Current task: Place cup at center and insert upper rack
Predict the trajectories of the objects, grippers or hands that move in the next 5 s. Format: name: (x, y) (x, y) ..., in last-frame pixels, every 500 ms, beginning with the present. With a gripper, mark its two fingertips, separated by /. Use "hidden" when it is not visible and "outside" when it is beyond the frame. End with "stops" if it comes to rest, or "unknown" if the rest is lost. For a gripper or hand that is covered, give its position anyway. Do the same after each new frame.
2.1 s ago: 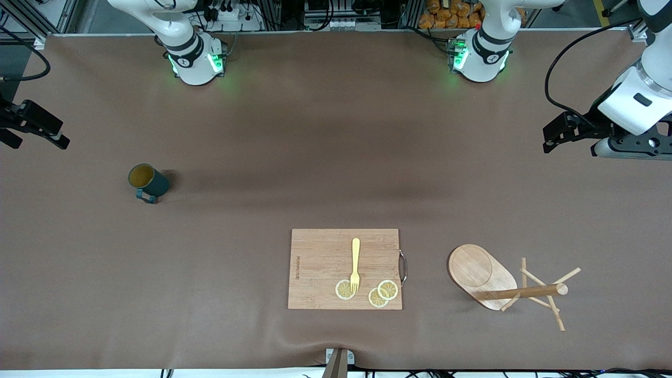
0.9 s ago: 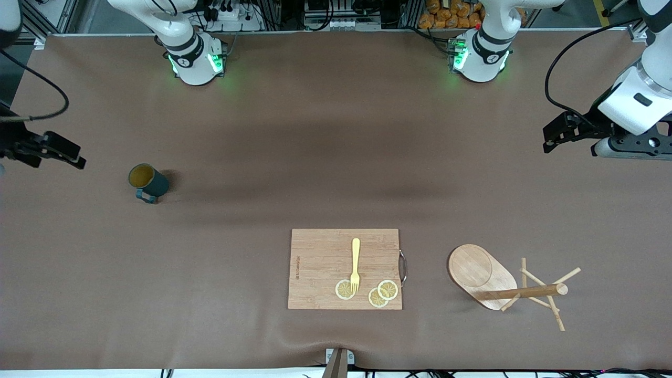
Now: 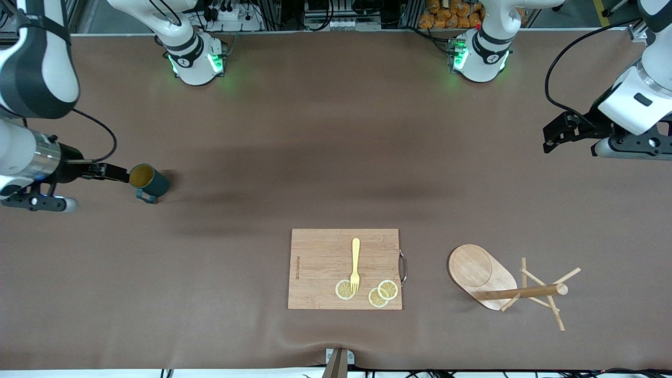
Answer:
dark teal mug: (149, 183) (149, 183) (149, 183) (149, 183) (149, 183) (149, 183) (149, 182) (160, 178) (190, 165) (239, 149) (295, 138)
robot's right gripper: (91, 175)/(126, 178) (119, 173)/(151, 175) (133, 172)/(163, 174) (135, 174)/(162, 176) (143, 175)/(163, 177) (151, 176)/(163, 177) (156, 178)/(160, 178) (158, 176)/(159, 176) (187, 164)/(188, 164) (254, 147)/(255, 147) (310, 139)/(311, 140)

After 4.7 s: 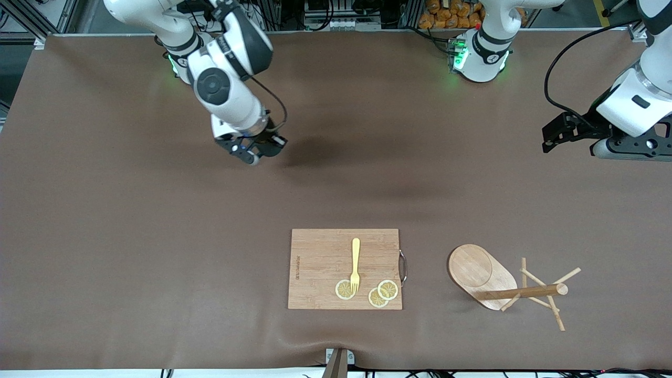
dark teal mug: (261, 142) (318, 135) (338, 138) (349, 142) (352, 145) stops
robot's left gripper: (545, 149)/(589, 152) (546, 149)/(589, 152) (546, 149)/(590, 152) (546, 149)/(590, 152) (548, 150)/(591, 152) (548, 150)/(591, 152) (548, 150)/(591, 152) (548, 150)/(591, 152) (548, 150)/(591, 152) (543, 153)/(586, 155) (442, 139)/(481, 146)
robot's right gripper: (276, 142)/(277, 143) (329, 140)/(330, 141) (348, 148)/(348, 150) (357, 150)/(357, 152) (358, 154)/(358, 155) (358, 154)/(359, 155) (356, 148)/(361, 164) (348, 147)/(353, 169) (335, 145)/(340, 170) (284, 139)/(296, 167) (228, 137)/(251, 163)

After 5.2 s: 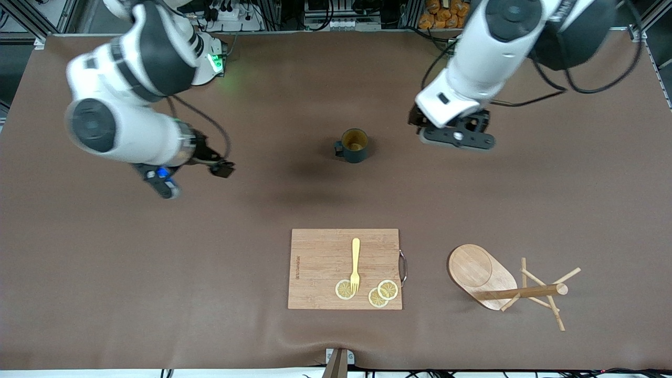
robot's left gripper: (419, 131)/(458, 137) (365, 112)/(401, 116) (316, 108)/(350, 108) (303, 124)/(332, 116) (298, 132)/(324, 122) (305, 127)/(329, 118) (314, 136)/(338, 127) (312, 143)/(337, 135) (310, 151)/(335, 144) (313, 157)/(338, 150) (312, 162)/(337, 156)
robot's right gripper: (204, 140)/(229, 165) (117, 155)/(150, 165) (86, 157)/(120, 162) (100, 156)/(135, 159) (84, 155)/(120, 157) (69, 156)/(108, 158) (58, 152)/(98, 154) (57, 151)/(98, 152) (45, 151)/(86, 155) stops

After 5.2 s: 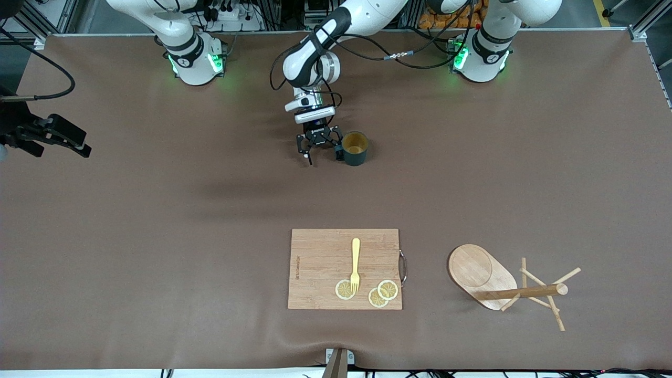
dark teal mug: (354, 149) (347, 155) (338, 157) (338, 161) (344, 164) (353, 167) (368, 176) (387, 191) (409, 198) (441, 203) (476, 207)
robot's left gripper: (312, 163)/(337, 157) (319, 166)/(332, 162) (321, 165)/(323, 165) (317, 172)/(318, 172) (323, 180)/(325, 180) (330, 180)/(331, 179) (346, 194)/(347, 193) (372, 211)/(373, 209) (398, 220)/(398, 218) (428, 227)/(428, 225) (466, 229)/(466, 227)

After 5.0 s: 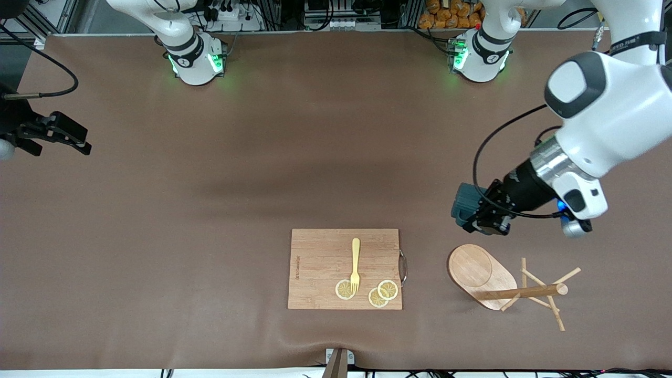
dark teal mug: (476, 207) (488, 224) (489, 240) (505, 260) (520, 267) (523, 268) (526, 269) (523, 274) stops
robot's left gripper: (466, 229)/(466, 227) (483, 244)/(483, 243) (483, 258)/(483, 257) (506, 281)/(505, 280) (524, 289)/(524, 287) (526, 290)/(525, 288) (531, 291)/(530, 289) (547, 303)/(533, 279) (555, 305)/(537, 275) (565, 301)/(550, 271) (551, 269)/(551, 244)

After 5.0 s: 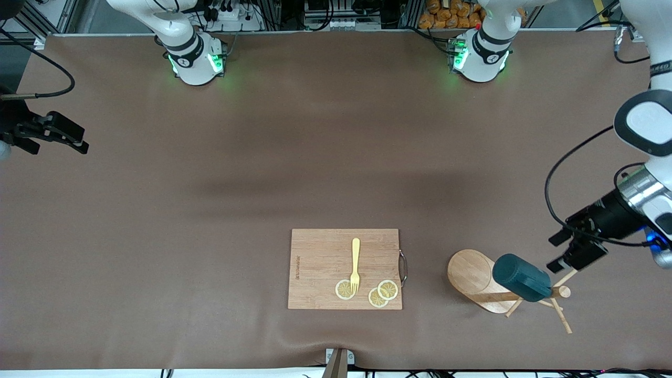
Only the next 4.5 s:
robot's left gripper: (551, 269)/(551, 244) (532, 212)/(558, 200) (514, 165)/(554, 164) (529, 136)/(571, 139) (536, 129)/(580, 131) stops

